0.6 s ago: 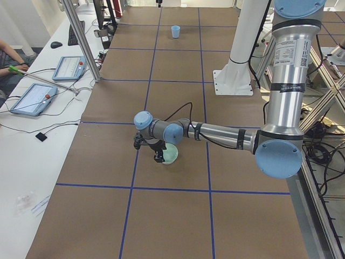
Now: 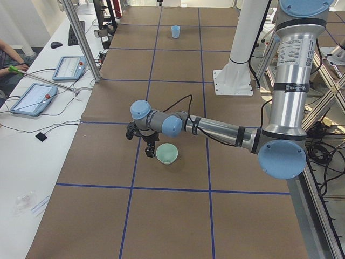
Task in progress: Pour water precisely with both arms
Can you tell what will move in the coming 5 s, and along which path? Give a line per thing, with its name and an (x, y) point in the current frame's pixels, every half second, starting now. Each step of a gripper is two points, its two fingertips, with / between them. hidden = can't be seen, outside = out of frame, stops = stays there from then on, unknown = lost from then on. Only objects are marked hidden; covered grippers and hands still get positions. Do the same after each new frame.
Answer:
robot's left gripper: (150, 157)/(154, 142) (139, 179)/(144, 161) (132, 182)/(136, 163) (132, 180)/(135, 161) (134, 178)/(137, 159) (135, 178)/(138, 159) (137, 178)/(140, 160) (141, 175)/(143, 157) (141, 175)/(144, 156) (145, 170)/(148, 151) (147, 168)/(150, 150)

